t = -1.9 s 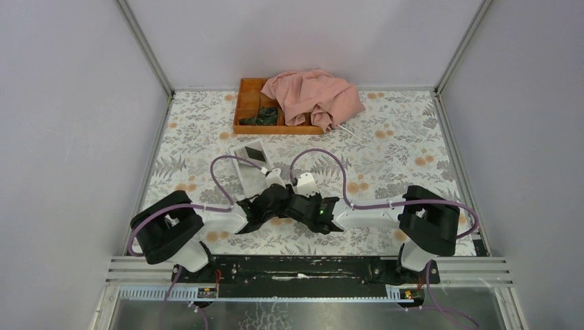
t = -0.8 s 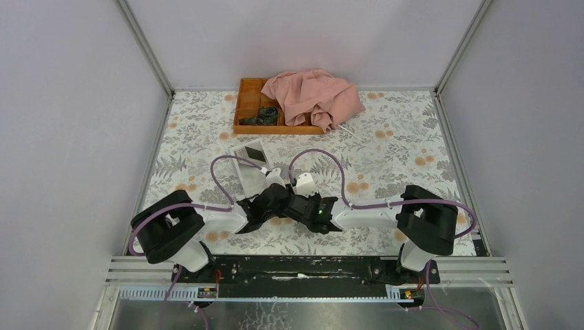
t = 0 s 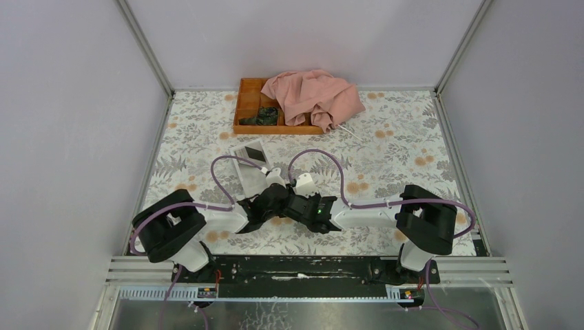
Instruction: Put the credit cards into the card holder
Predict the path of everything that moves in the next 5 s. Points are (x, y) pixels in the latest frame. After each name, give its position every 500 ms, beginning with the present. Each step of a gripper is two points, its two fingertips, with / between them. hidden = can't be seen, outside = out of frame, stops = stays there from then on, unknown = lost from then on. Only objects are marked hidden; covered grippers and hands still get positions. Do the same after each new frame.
robot's left gripper: (299, 206)/(304, 205) (300, 206)/(305, 205) (300, 205)/(305, 205) (302, 206)/(303, 206) (303, 209)/(304, 208) (303, 209)/(304, 208) (304, 209)/(305, 208) (304, 207)/(305, 207) (308, 214)/(309, 214) (297, 211)/(298, 211) (292, 209)/(294, 208)
robot's right gripper: (314, 208)/(316, 207) (316, 208)/(318, 208) (317, 208)/(318, 208) (315, 207)/(316, 207) (316, 207)/(316, 207) (316, 206)/(316, 206) (317, 205)/(317, 205) (316, 202)/(317, 202) (304, 190)/(304, 190) (299, 192)/(311, 187) (300, 186)/(311, 182)

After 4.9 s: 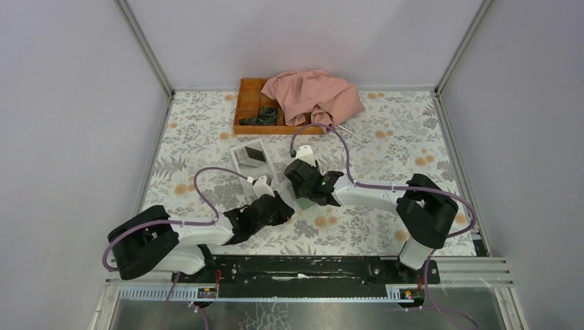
robot's left gripper: (292, 211)/(294, 210) (288, 204)/(289, 204) (291, 201)/(293, 201) (293, 200)/(294, 200) stops

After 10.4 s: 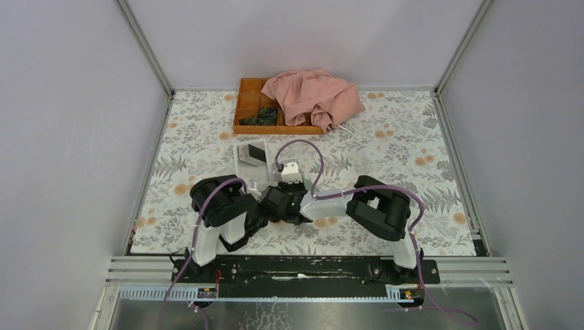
dark stack of credit cards: (254, 155) (254, 155) (254, 155) (256, 164) (257, 174) (257, 174) (257, 174) (257, 174) (257, 174) (256, 171) (255, 170)
robot's right gripper: (302, 189)/(303, 189) (298, 190)/(302, 189) (298, 190)/(301, 189) (297, 192)/(299, 191) (297, 193)/(298, 192) (297, 193)/(298, 193) (296, 193)/(297, 193) (292, 193)/(297, 192) (292, 194)/(297, 193) (292, 207)/(297, 205) (301, 205)/(306, 203)

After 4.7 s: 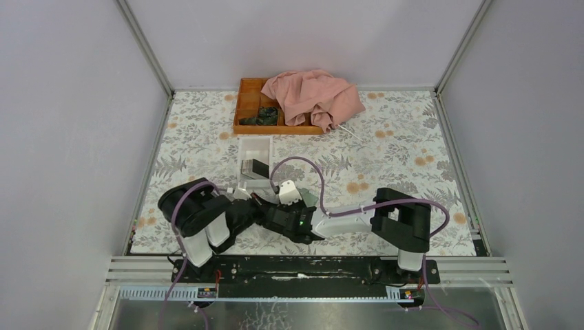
robot's left gripper: (283, 205)/(283, 205) (293, 201)/(293, 201) (300, 196)/(300, 196) (304, 193)/(304, 193) stops
robot's right gripper: (297, 209)/(302, 207) (302, 201)/(307, 198) (315, 189)/(320, 187) (315, 191)/(322, 188) (316, 186)/(322, 184) (321, 185)/(323, 184) stops

